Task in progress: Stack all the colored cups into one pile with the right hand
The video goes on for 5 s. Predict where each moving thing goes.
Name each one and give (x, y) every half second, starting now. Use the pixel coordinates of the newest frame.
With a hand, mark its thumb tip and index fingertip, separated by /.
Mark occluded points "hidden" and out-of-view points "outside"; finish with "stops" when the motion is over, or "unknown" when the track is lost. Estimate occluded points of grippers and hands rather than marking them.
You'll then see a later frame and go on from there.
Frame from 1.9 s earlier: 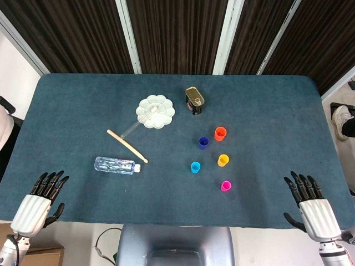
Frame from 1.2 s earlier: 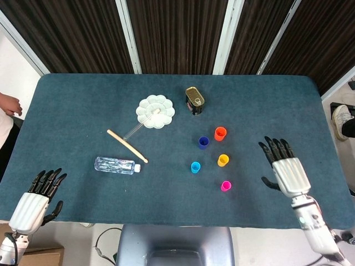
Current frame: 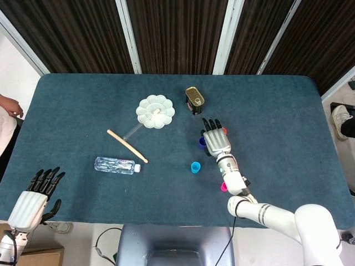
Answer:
dark blue cup: (204, 143) (203, 137) (225, 127) (220, 131) hidden (220, 133) stops
yellow cup: hidden hidden (223, 160) (223, 160) (223, 160) (223, 160) (223, 161) (225, 130) (225, 127) (222, 131) (221, 132)
right robot hand: (205, 148)/(202, 134) (204, 142)/(202, 127) (227, 133)/(226, 118) (224, 136)/(221, 118) (219, 152)/(212, 126) (230, 165)/(224, 149) (226, 164)/(221, 152) (227, 135)/(227, 122) (227, 132)/(227, 120) (220, 139)/(217, 117) (208, 163)/(200, 141)

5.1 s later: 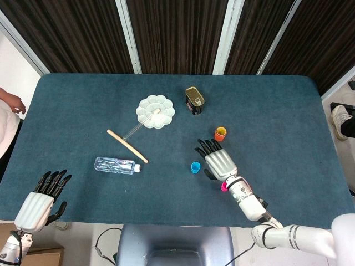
light blue cup: (195, 167) (195, 167) (204, 146) (220, 133) (223, 130) (221, 132) stops
pink cup: (226, 186) hidden (226, 186) (226, 186) (226, 186) (226, 186) hidden (226, 186) (226, 176) (227, 132) (225, 126)
right robot hand: (205, 170)/(195, 149) (196, 172)/(191, 160) (204, 151)/(201, 140) (219, 137)/(218, 126) (222, 135)/(220, 117) (218, 162)/(211, 138) (219, 197)/(208, 177) (225, 192)/(219, 179) (227, 180)/(223, 169) (227, 137)/(226, 125) (225, 131)/(225, 119)

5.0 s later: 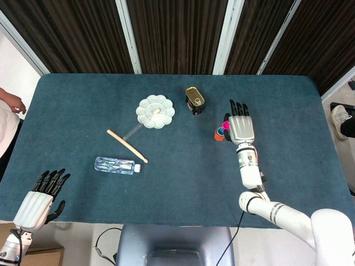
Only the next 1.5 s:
pink cup: (226, 126) (221, 130) stops
right robot hand: (225, 130)/(225, 119) (222, 135)/(221, 118) (248, 163)/(247, 134) (289, 199)/(289, 169)

